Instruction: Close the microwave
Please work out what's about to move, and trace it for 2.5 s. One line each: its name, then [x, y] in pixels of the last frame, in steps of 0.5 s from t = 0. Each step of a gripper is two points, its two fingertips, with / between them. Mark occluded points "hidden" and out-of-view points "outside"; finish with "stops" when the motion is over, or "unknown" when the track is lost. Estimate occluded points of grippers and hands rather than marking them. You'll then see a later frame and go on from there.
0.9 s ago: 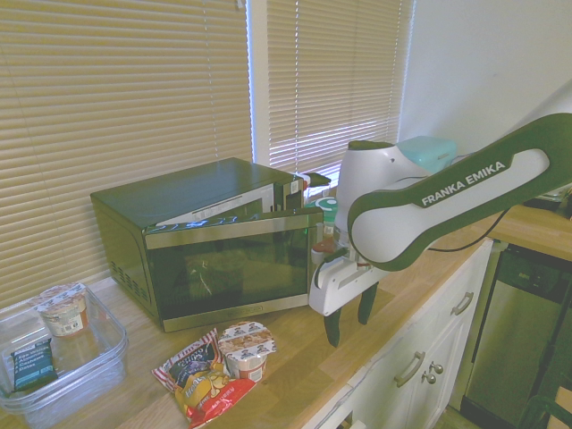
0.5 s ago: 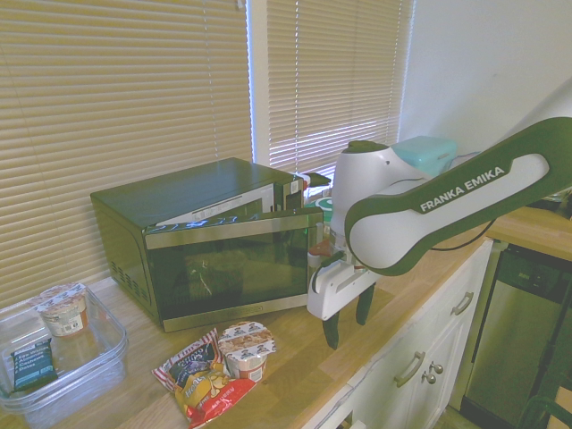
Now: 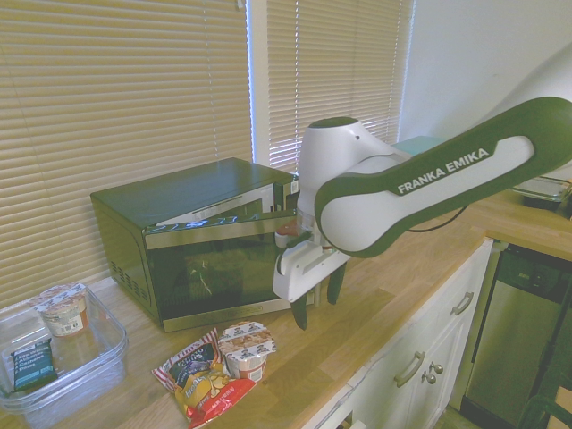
microwave door: [237, 269] [237, 269] [235, 266] [232, 262] [227, 257] [223, 252]
gripper: [328, 300]/[302, 322] [303, 281]/[275, 301] [287, 260]/[257, 277] [279, 236]/[249, 248] [269, 229]/[241, 238] [267, 225]/[240, 234]

